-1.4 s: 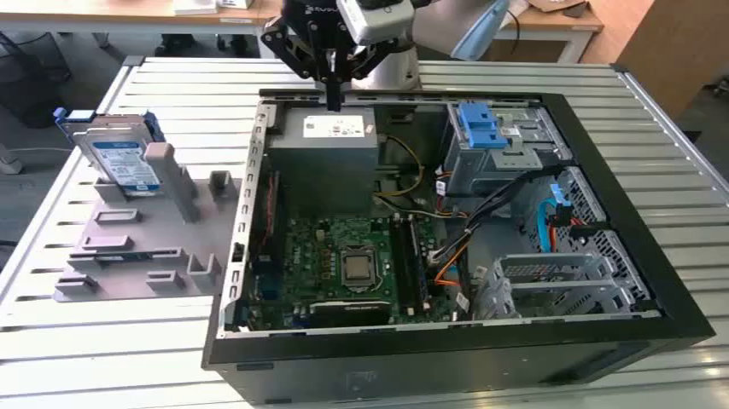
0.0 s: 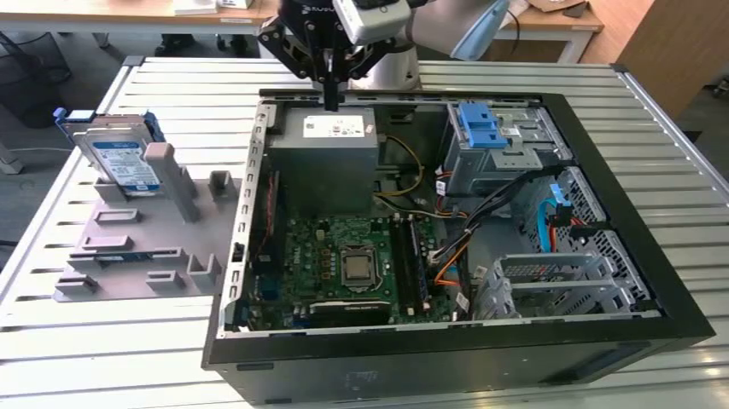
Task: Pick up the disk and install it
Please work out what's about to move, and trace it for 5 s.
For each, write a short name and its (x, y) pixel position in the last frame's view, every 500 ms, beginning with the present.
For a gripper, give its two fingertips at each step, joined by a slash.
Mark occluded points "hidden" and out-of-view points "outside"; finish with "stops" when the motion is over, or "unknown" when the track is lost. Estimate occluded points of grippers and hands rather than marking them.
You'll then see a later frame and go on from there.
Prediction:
gripper: (334, 108)/(334, 108) (332, 108)/(332, 108) (331, 107)/(330, 107) (328, 106)/(328, 106) (325, 104)/(325, 104) (322, 103)/(322, 103) (319, 102)/(319, 102) (316, 102)/(316, 102) (313, 101)/(313, 101) stops

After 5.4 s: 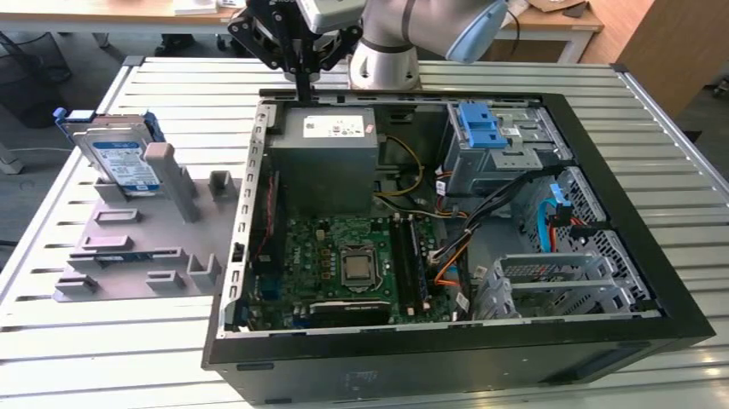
gripper: (308, 99)/(308, 99) (306, 99)/(305, 99) (302, 98)/(302, 98) (299, 97)/(298, 97) (299, 97)/(298, 97) (298, 97)/(297, 97) (295, 97)/(295, 97) (291, 97)/(291, 97) (288, 97)/(288, 97) (285, 96)/(284, 96) (281, 96)/(280, 96)

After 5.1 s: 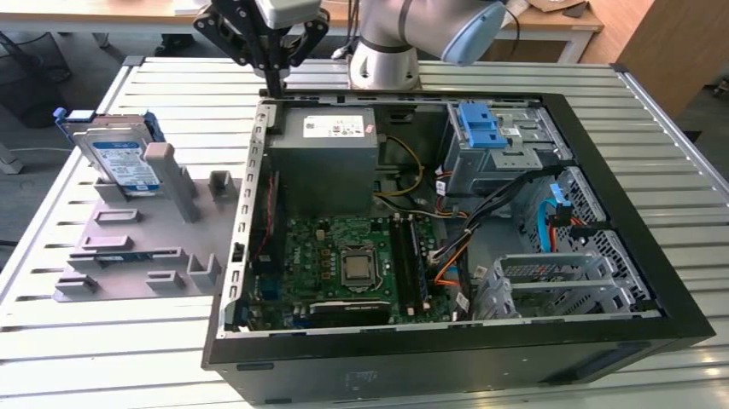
gripper: (280, 96)/(280, 96) (277, 95)/(276, 95) (273, 94)/(273, 94) (273, 94)/(273, 94) (272, 94)/(271, 94) (268, 94)/(267, 94) (265, 94)/(265, 94) (263, 94)/(263, 94) (261, 94)/(261, 94) (258, 93)/(257, 93) (253, 93)/(253, 93)

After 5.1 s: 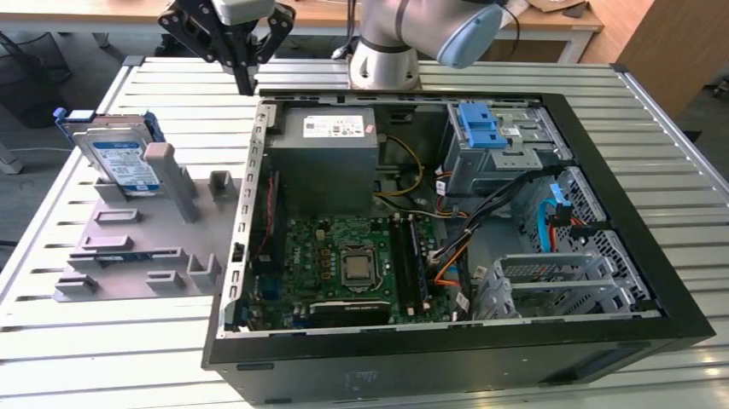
gripper: (252, 93)/(251, 93) (248, 93)/(247, 93) (244, 93)/(244, 93) (241, 93)/(241, 93) (237, 93)/(237, 93) (233, 92)/(232, 92) (229, 92)/(228, 92) (223, 91)/(223, 91) (217, 90)/(216, 90) (211, 89)/(210, 89) (206, 89)/(205, 89)

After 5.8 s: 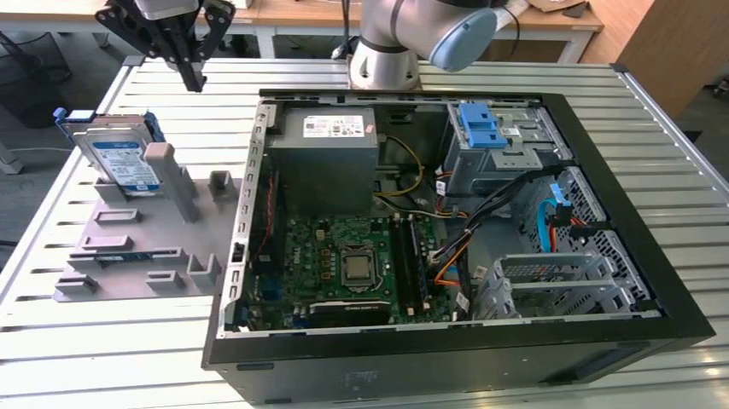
gripper: (200, 90)/(199, 90) (197, 90)/(196, 90) (191, 89)/(190, 89) (184, 88)/(183, 88) (177, 88)/(176, 88) (172, 87)/(171, 87) (168, 87)/(167, 87) (168, 87)/(167, 87) (167, 87)/(167, 87) (164, 87)/(164, 87) (159, 87)/(158, 87)

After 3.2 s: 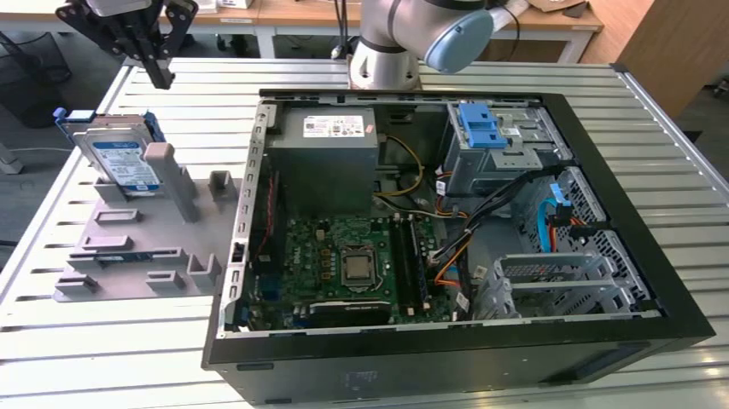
gripper: (168, 87)/(167, 87) (168, 87)/(167, 87) (167, 87)/(167, 87) (162, 87)/(162, 87) (157, 87)/(156, 87) (151, 87)/(151, 86) (148, 86)/(147, 86) (140, 86)/(140, 86) stops

